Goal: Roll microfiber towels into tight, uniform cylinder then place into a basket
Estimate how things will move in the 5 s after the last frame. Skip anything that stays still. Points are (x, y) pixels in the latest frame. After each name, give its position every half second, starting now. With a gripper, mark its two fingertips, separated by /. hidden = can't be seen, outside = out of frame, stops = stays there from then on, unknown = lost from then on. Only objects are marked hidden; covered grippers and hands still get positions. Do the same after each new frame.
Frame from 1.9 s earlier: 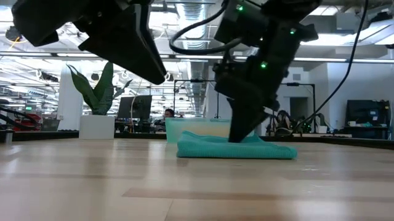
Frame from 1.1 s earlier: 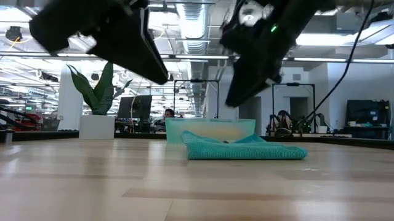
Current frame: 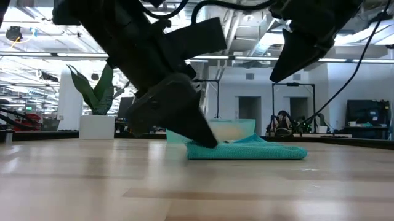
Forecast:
teal microfiber towel: (244, 149) (230, 148) (211, 147) (206, 147) stops
robot's left gripper: (216, 140)/(216, 141) (188, 155)/(188, 155) (169, 141)/(169, 141) (141, 67)/(141, 67) (116, 2)/(116, 2) (117, 21)/(114, 21) (128, 31)/(115, 31) (145, 73)/(133, 80) (157, 86)/(146, 92) (173, 119)/(166, 133) (172, 142)/(166, 158)
robot's right gripper: (271, 80)/(274, 81) (271, 80)/(273, 81) (271, 80)/(273, 81) (277, 67)/(276, 69) outside outside outside/(273, 3) (271, 121)/(252, 110) (250, 140)/(241, 128) (254, 147)/(246, 135) (256, 155)/(249, 142)

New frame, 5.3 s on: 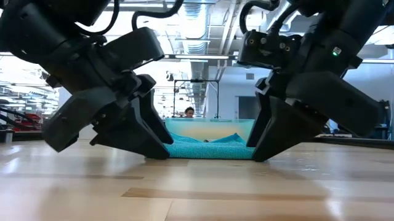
teal microfiber towel: (206, 148) (204, 147) (197, 145) (185, 144) (174, 143) (167, 145) (168, 145) (168, 145) (165, 145) (162, 145) (158, 147)
robot's left gripper: (167, 151)/(162, 165) (161, 164)/(159, 170) (142, 158)/(141, 158) (121, 157)/(120, 156) (117, 157)/(117, 157) (125, 154)/(125, 153) (128, 153)/(128, 152) (113, 153)/(112, 153) (114, 158)/(114, 157) (122, 155)/(122, 155) (121, 157)/(121, 156)
robot's right gripper: (254, 168)/(248, 153) (252, 166)/(250, 159) (250, 162)/(250, 162) (241, 136)/(240, 136) (229, 134)/(229, 134) (222, 140)/(223, 141) (211, 137)/(211, 137) (241, 132)/(242, 133) (210, 120)/(211, 121) (205, 136)/(206, 137) (199, 150)/(200, 150)

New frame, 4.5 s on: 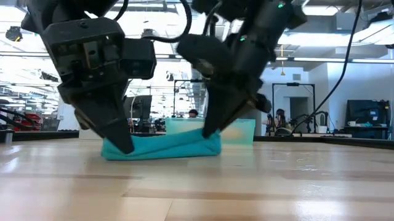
teal microfiber towel: (162, 145) (158, 147) (155, 146) (154, 143) (153, 143) (154, 144) (154, 146) (155, 145) (156, 143) stops
robot's left gripper: (122, 155)/(122, 155) (121, 157)/(121, 156) (124, 157)/(122, 154) (120, 121)/(113, 116) (133, 122)/(121, 125) (135, 137)/(130, 142) (124, 149)/(122, 154) (116, 155)/(112, 160) (114, 157)/(109, 163) stops
robot's right gripper: (205, 136)/(206, 137) (199, 150)/(200, 150) (198, 150)/(200, 150) (199, 151)/(200, 151) (199, 151)/(200, 151) (199, 151)/(200, 151) (199, 151)/(201, 152) (197, 135)/(200, 136) (200, 95)/(202, 96) (236, 84)/(237, 85) (270, 70)/(268, 70)

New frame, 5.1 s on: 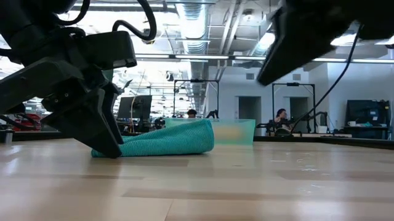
teal microfiber towel: (156, 141) (150, 142) (135, 143) (130, 144) (125, 146) (119, 147) stops
robot's left gripper: (111, 158)/(105, 165) (96, 163)/(86, 171) (77, 166)/(60, 177) (75, 167)/(57, 177) (77, 157)/(59, 166) (81, 153)/(64, 161) (87, 149)/(72, 157) (81, 135)/(65, 144) (67, 102)/(47, 111) (87, 3)/(61, 3) (74, 101)/(49, 119)
robot's right gripper: (261, 82)/(260, 81) (217, 101)/(216, 99) (178, 115)/(174, 107) (177, 148)/(177, 135) (179, 151)/(181, 142) (177, 160)/(179, 153) (180, 167)/(181, 167) (181, 159)/(181, 159) stops

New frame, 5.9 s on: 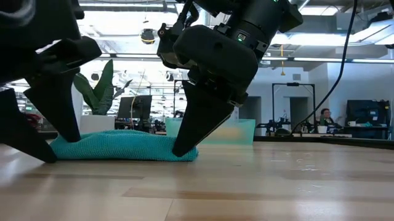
teal microfiber towel: (121, 146) (126, 146) (141, 147) (146, 149) (125, 142) (126, 136) (134, 138) (145, 146) (139, 141) (121, 136) (141, 141)
robot's left gripper: (80, 142)/(61, 158) (85, 137)/(67, 153) (94, 146)/(83, 161) (80, 161)/(79, 162) (28, 146)/(26, 147) (20, 134)/(18, 134) (50, 159)/(49, 160) (72, 164)/(71, 164) (39, 162)/(37, 162) (23, 135)/(22, 135) (66, 162)/(66, 162)
robot's right gripper: (181, 159)/(181, 159) (181, 160)/(182, 160) (182, 161)/(183, 161) (186, 165)/(186, 165) (209, 142)/(208, 144) (217, 123)/(215, 124) (229, 129)/(228, 129) (226, 169)/(225, 169) (224, 134)/(223, 135) (204, 128)/(204, 128) (203, 131)/(203, 132)

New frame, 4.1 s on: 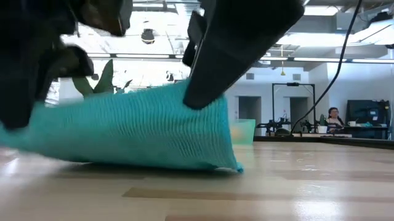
teal microfiber towel: (123, 130) (121, 138) (147, 142) (128, 139) (123, 139) (123, 140) (121, 143) (121, 145) (122, 145) (121, 145) (118, 143)
robot's left gripper: (12, 143)/(10, 143) (28, 140)/(26, 141) (72, 162)/(71, 162) (62, 159)/(62, 159) (63, 159)/(62, 160) (61, 160)/(60, 160) (55, 160)/(54, 160) (55, 159)/(54, 160) (60, 158)/(51, 163) (63, 141)/(53, 146) (45, 129)/(29, 132)
robot's right gripper: (229, 105)/(226, 107) (202, 128)/(202, 128) (204, 132)/(204, 133) (225, 140)/(221, 143) (140, 107)/(138, 101) (157, 123)/(151, 112) (168, 147)/(163, 135) (170, 151)/(168, 142) (170, 152)/(169, 145) (172, 155)/(171, 149) (175, 176)/(174, 170)

